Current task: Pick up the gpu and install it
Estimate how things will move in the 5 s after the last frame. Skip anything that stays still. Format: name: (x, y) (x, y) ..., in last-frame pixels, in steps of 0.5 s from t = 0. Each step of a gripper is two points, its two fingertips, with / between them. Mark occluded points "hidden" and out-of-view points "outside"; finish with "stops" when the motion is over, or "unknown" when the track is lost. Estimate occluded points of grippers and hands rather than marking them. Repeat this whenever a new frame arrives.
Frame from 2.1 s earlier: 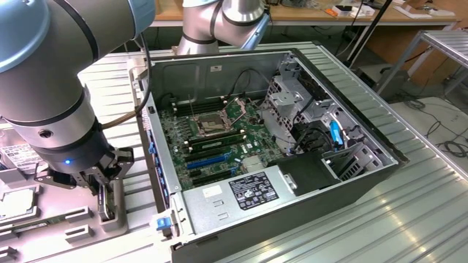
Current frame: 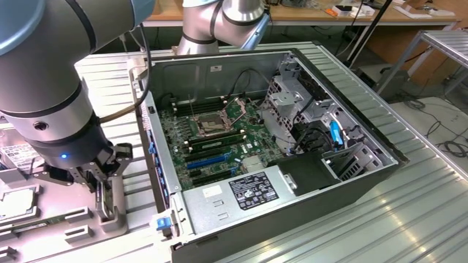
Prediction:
slim graphics card: (103, 187) (103, 186) (102, 185) (101, 184) (100, 182) (99, 181) (98, 180) stops
gripper: (108, 185)/(97, 187) (107, 183)/(96, 186) (106, 182)/(95, 184) (105, 180)/(94, 183) (104, 179)/(93, 181) (103, 178)/(92, 180) (102, 177)/(91, 180) stops

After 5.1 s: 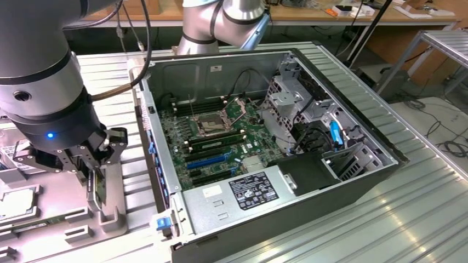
slim graphics card: (97, 178) (96, 175) (95, 174) (94, 173) (94, 172) (93, 170) (92, 167) (91, 165) (90, 163) (89, 161) (88, 159)
gripper: (101, 175)/(89, 177) (100, 173)/(88, 175) (99, 171)/(87, 173) (98, 170)/(86, 172) (98, 169)/(86, 172) (98, 169)/(86, 171) (98, 168)/(85, 170) (96, 164)/(83, 166) (94, 161)/(81, 163) (93, 159)/(80, 161) (92, 157)/(79, 159)

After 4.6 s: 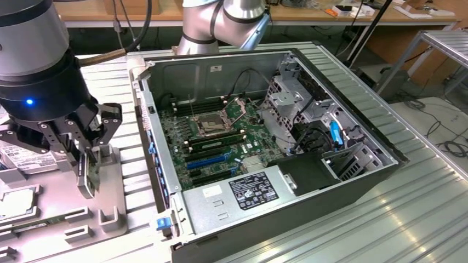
slim graphics card: (88, 161) (88, 159) (87, 157) (86, 153) (84, 151) (83, 149) (82, 146) (81, 142) (79, 139) (78, 136) (76, 132)
gripper: (93, 158)/(80, 160) (92, 157)/(79, 159) (91, 155)/(78, 157) (90, 151)/(76, 154) (88, 148)/(74, 150) (87, 146)/(73, 148) (86, 144)/(72, 146) (85, 142)/(71, 144) (84, 139)/(69, 141) (81, 134)/(66, 136) (79, 129)/(63, 131)

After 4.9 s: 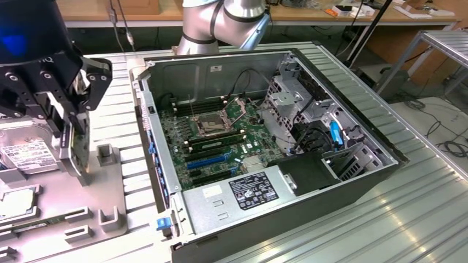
slim graphics card: (77, 133) (75, 129) (72, 126) (71, 123) (73, 122) (77, 122) (84, 122) (92, 121) (102, 121) (108, 121) (114, 120)
gripper: (79, 130)/(64, 132) (77, 124)/(61, 126) (75, 120)/(59, 122) (73, 115)/(56, 117) (72, 115)/(56, 116) (78, 114)/(62, 116) (87, 112)/(71, 114) (96, 111)/(80, 113) (105, 110)/(90, 111) (113, 109)/(98, 110) (120, 108)/(106, 109)

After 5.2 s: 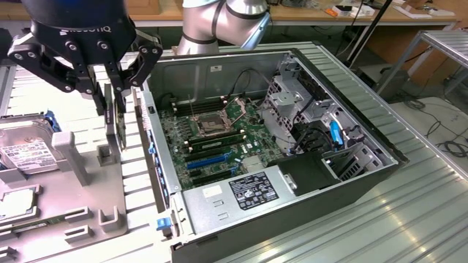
slim graphics card: (115, 120) (115, 120) (116, 119) (119, 117) (124, 116) (129, 114) (134, 113) (139, 111) (144, 110) (149, 108) (155, 107)
gripper: (120, 108)/(106, 109) (121, 108)/(106, 109) (121, 107)/(106, 109) (125, 107)/(110, 108) (129, 106)/(115, 108) (134, 105)/(120, 107) (140, 105)/(126, 106) (147, 104)/(133, 105) (153, 103)/(139, 104) (158, 102)/(144, 103) (162, 101)/(149, 103)

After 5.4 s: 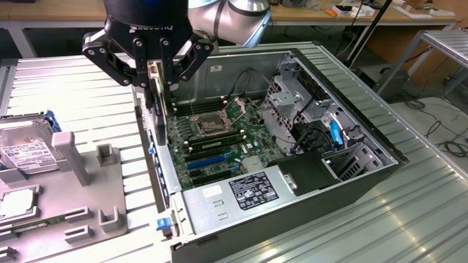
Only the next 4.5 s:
slim graphics card: (159, 106) (164, 105) (169, 104) (172, 104) (173, 103) (174, 103) (176, 103) (179, 102) (183, 102) (187, 102)
gripper: (166, 101)/(153, 102) (170, 100)/(157, 102) (173, 100)/(161, 101) (177, 99)/(165, 100) (179, 99)/(166, 100) (179, 99)/(166, 100) (179, 99)/(166, 100) (181, 99)/(169, 100) (186, 98)/(174, 99) (191, 97)/(178, 98)

